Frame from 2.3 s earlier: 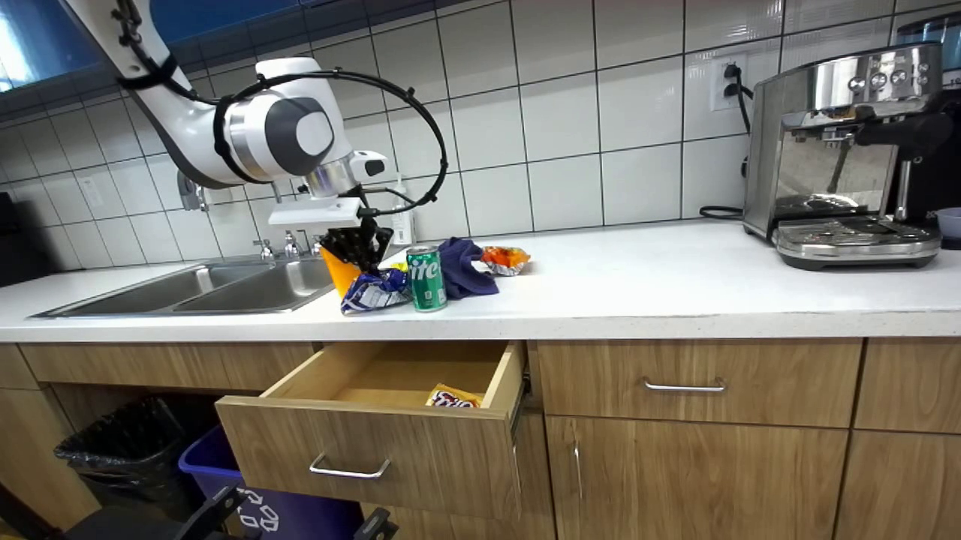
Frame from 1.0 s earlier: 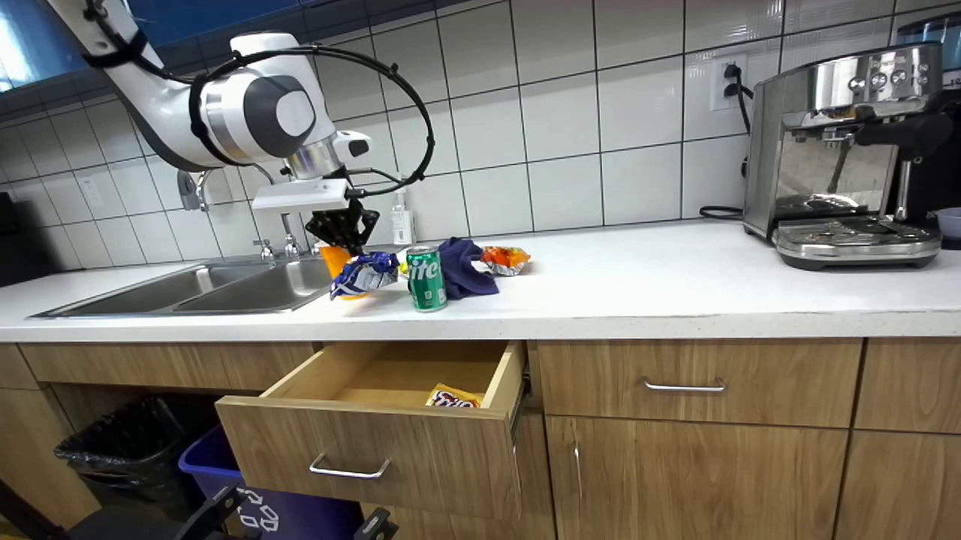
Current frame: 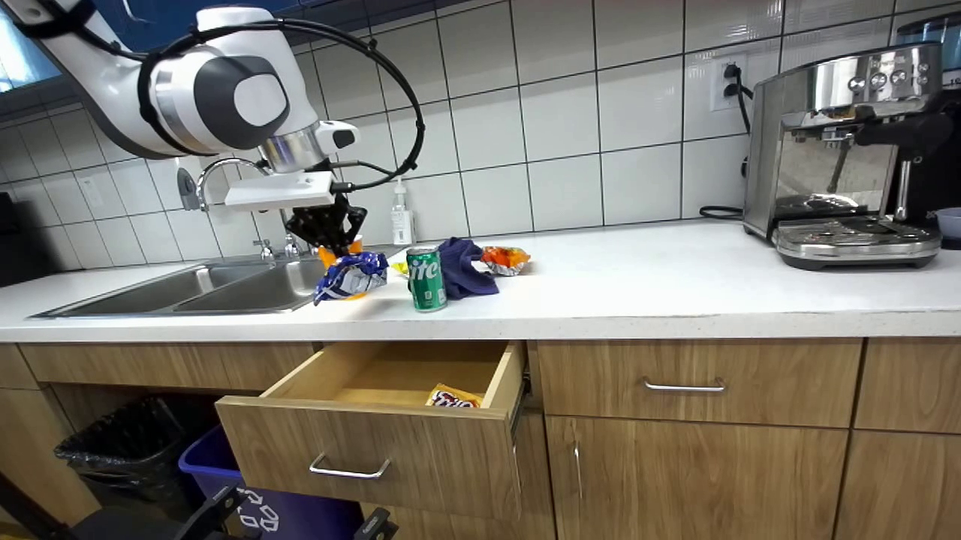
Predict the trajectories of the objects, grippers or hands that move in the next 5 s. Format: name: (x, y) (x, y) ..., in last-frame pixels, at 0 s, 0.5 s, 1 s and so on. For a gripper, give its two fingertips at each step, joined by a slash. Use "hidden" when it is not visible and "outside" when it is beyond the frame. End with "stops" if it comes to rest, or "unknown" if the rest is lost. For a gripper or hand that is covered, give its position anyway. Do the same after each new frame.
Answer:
blue chip bag: (351, 278) (338, 284) (325, 293) (316, 304) (313, 316) (311, 331) (318, 349) (328, 369) (333, 376) (348, 374) (348, 375)
gripper: (346, 263)/(346, 263) (336, 269)/(335, 269) (319, 278)/(319, 278) (315, 286)/(314, 286) (309, 295)/(308, 295) (307, 312)/(307, 312) (314, 336)/(314, 336) (327, 352)/(326, 352) (336, 360)/(335, 360) stops

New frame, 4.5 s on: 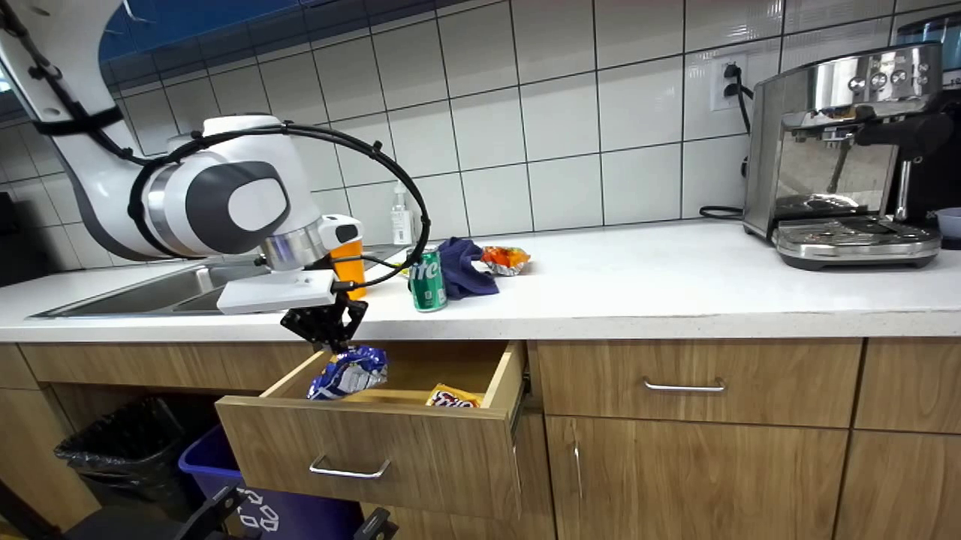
blue chip bag: (348, 374) (348, 375) (353, 376) (357, 378) (370, 392) stops
gripper: (343, 358)/(342, 358) (342, 359)/(342, 359) (343, 360)/(342, 360) (350, 364)/(350, 364) (361, 367)/(345, 369) (372, 354)/(327, 360) (360, 329)/(309, 337) (358, 305)/(307, 312) (368, 282)/(318, 288) (382, 255)/(332, 262) (390, 232)/(341, 239)

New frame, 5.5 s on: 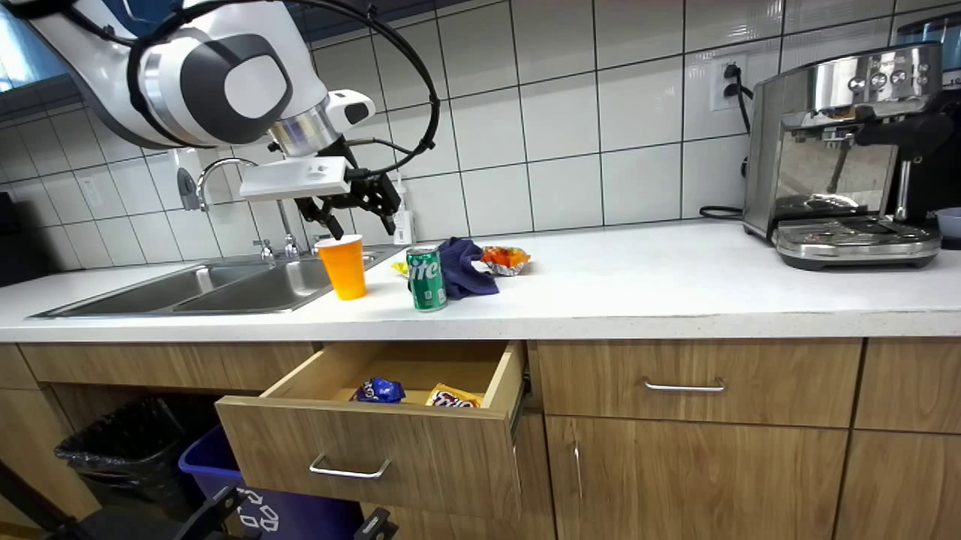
gripper: (391, 231)/(342, 238) (391, 231)/(342, 238) (394, 224)/(345, 231) (405, 219)/(358, 225) (418, 219)/(373, 226) (429, 221)/(386, 227) (437, 227)/(396, 233) (443, 234)/(403, 242) (447, 244)/(408, 252) stops

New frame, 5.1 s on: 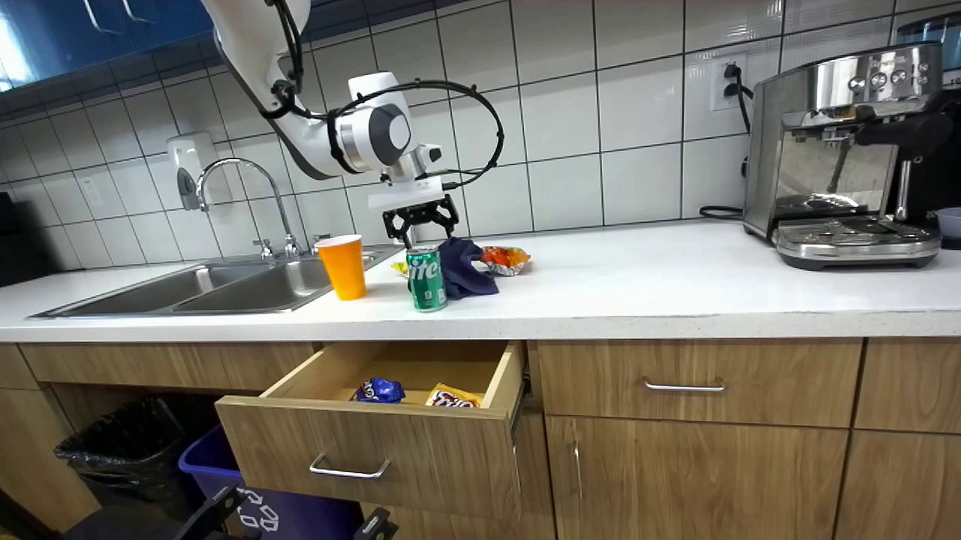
yellow chip bag: (416, 270) (416, 270) (416, 270) hidden hidden (422, 245) (417, 230) (408, 220) (399, 215) (389, 212) (380, 214)
gripper: (450, 243)/(412, 252) (451, 250)/(414, 260) (446, 255)/(423, 261) (435, 255)/(434, 256) (434, 254)/(434, 254) (429, 242)/(428, 242) (423, 224)/(423, 224) (415, 215)/(415, 215) (406, 206)/(406, 206) (396, 202)/(396, 202) (389, 206)/(388, 206)

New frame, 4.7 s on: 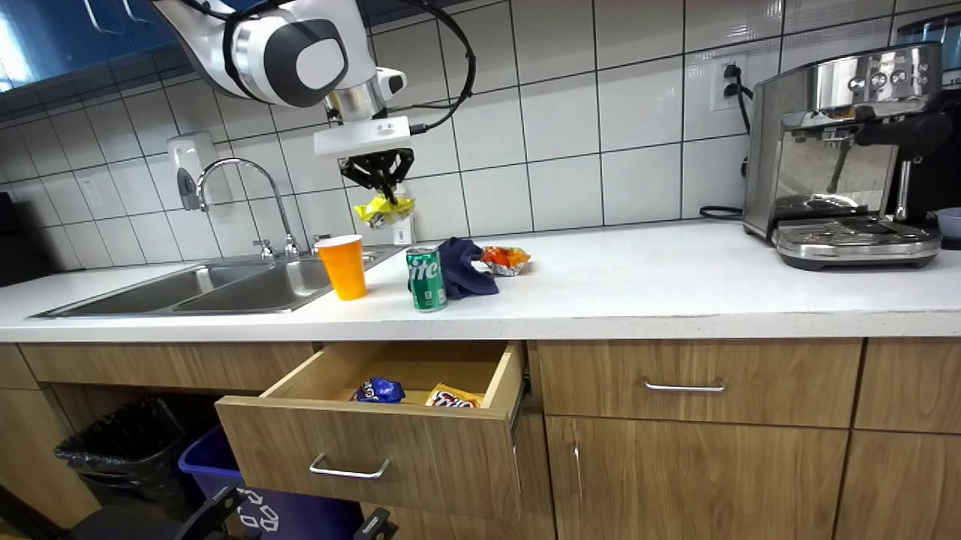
yellow chip bag: (384, 210) (376, 218) (369, 230) (360, 250) (344, 276) (331, 302) (324, 326) (322, 344) (325, 358) (329, 363) (334, 369)
gripper: (393, 202)/(392, 202) (384, 210)/(383, 210) (377, 214)/(377, 215) (370, 238)/(369, 238) (351, 267)/(350, 267) (341, 290)/(340, 290) (333, 312)/(332, 312) (330, 330)/(329, 330) (332, 346)/(332, 346) (333, 358)/(333, 358) (337, 361)/(336, 361)

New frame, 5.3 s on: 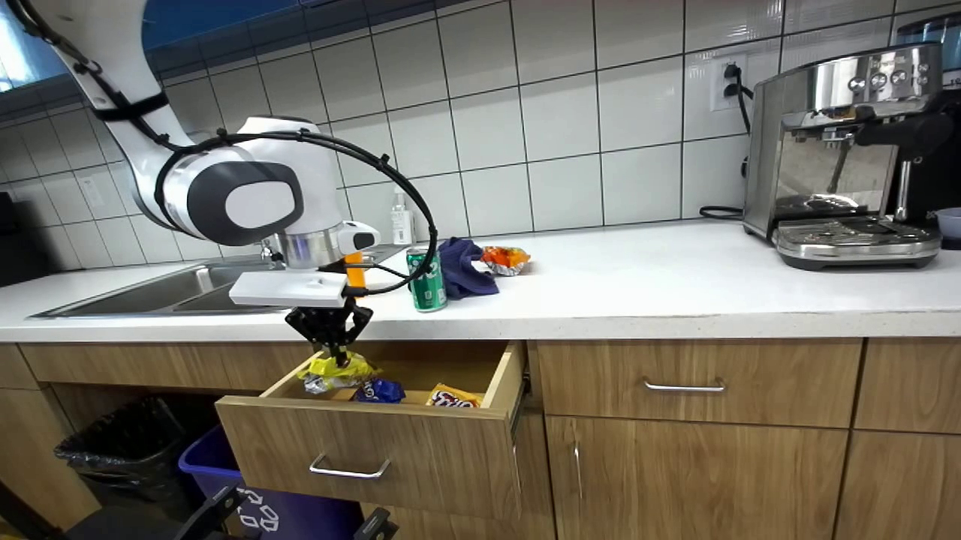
yellow chip bag: (336, 372) (340, 376) (343, 379) (346, 382) stops
gripper: (340, 363)/(340, 363) (343, 365)/(343, 365) (344, 367)/(343, 367) (360, 367)/(329, 367) (370, 360)/(318, 361) (370, 362)/(318, 363) (374, 375)/(321, 376) (378, 375)/(326, 377) (370, 339)/(319, 341) (361, 305)/(310, 306) (377, 285)/(327, 287)

